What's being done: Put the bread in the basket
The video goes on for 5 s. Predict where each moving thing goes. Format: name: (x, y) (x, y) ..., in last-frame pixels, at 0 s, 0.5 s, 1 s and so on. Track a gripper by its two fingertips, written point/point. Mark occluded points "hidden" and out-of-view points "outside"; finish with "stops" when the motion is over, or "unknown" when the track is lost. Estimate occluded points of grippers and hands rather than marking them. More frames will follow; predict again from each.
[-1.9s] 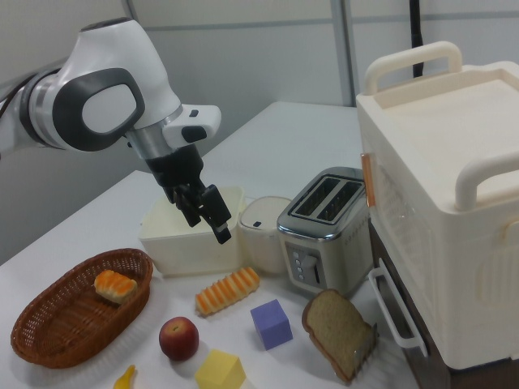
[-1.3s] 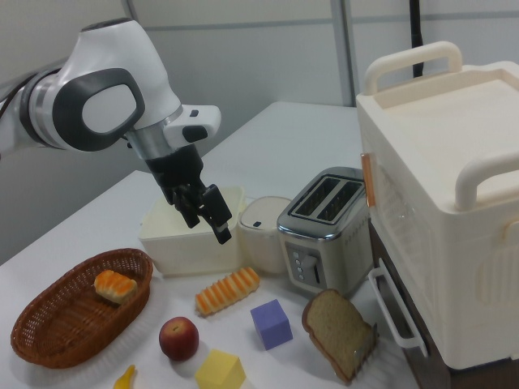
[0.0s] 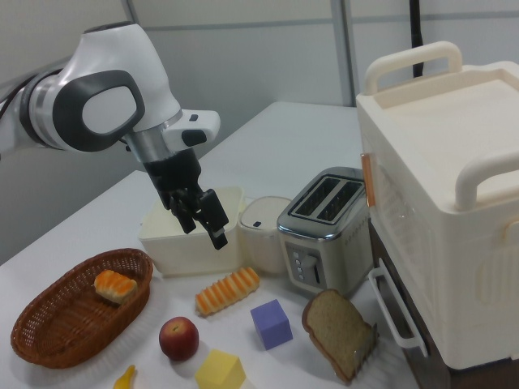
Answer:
gripper: (221, 245)/(193, 231) (221, 245)/(193, 231) (214, 248)/(186, 233) (215, 259)/(192, 241) (217, 270)/(196, 251) (222, 284)/(201, 268) (228, 291)/(207, 275) (227, 293)/(206, 278) (221, 295)/(200, 280) (227, 297)/(206, 284) (233, 304)/(218, 295)

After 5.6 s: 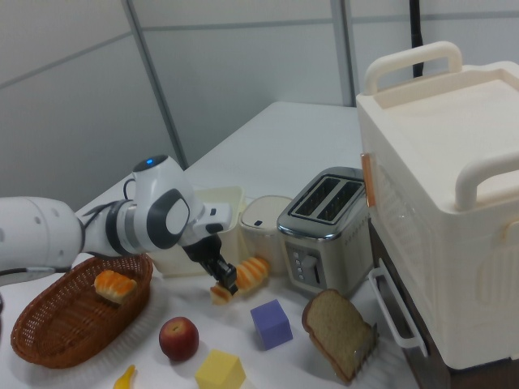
long striped bread roll: (240, 280) (204, 262) (167, 243) (130, 242) (93, 268) (70, 286) (63, 297) (72, 315) (80, 331) stops
gripper: (233, 293)/(230, 291) (219, 274)/(216, 272) (174, 250)/(170, 248) (120, 249)/(116, 248) (73, 278)/(70, 278) (62, 295)/(59, 295) (59, 304)/(46, 305) (70, 296)/(41, 299) (114, 263)/(89, 262) (216, 252)/(198, 240) (239, 256)/(216, 238)

